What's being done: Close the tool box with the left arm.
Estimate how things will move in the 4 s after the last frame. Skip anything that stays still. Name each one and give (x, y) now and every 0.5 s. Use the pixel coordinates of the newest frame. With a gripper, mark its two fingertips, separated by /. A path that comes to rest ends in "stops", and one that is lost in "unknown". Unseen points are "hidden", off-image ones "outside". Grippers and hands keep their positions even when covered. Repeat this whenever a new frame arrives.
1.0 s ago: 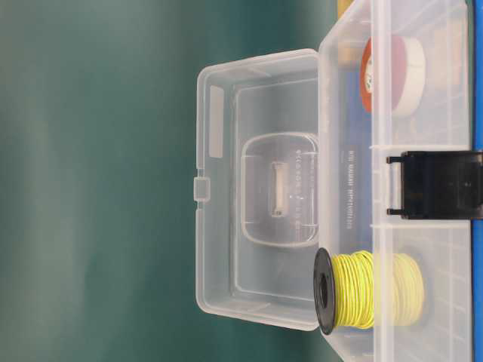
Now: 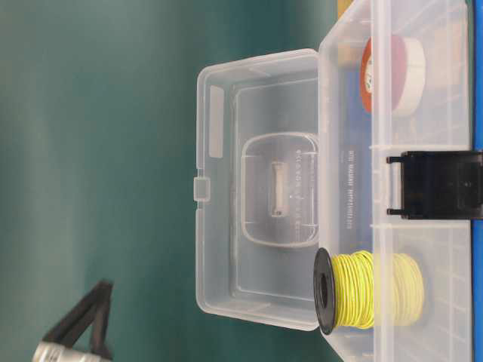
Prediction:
clear plastic toolbox lid: (258, 190) (258, 190) (258, 190) (256, 190) (244, 189) (282, 186) (320, 183) stops
black robot gripper: (104, 281)/(111, 284) (175, 243)/(180, 246) (230, 232)/(234, 235) (222, 230)/(226, 234) (185, 216)/(191, 221) (212, 245)/(222, 261) (239, 275)/(253, 302) outside outside

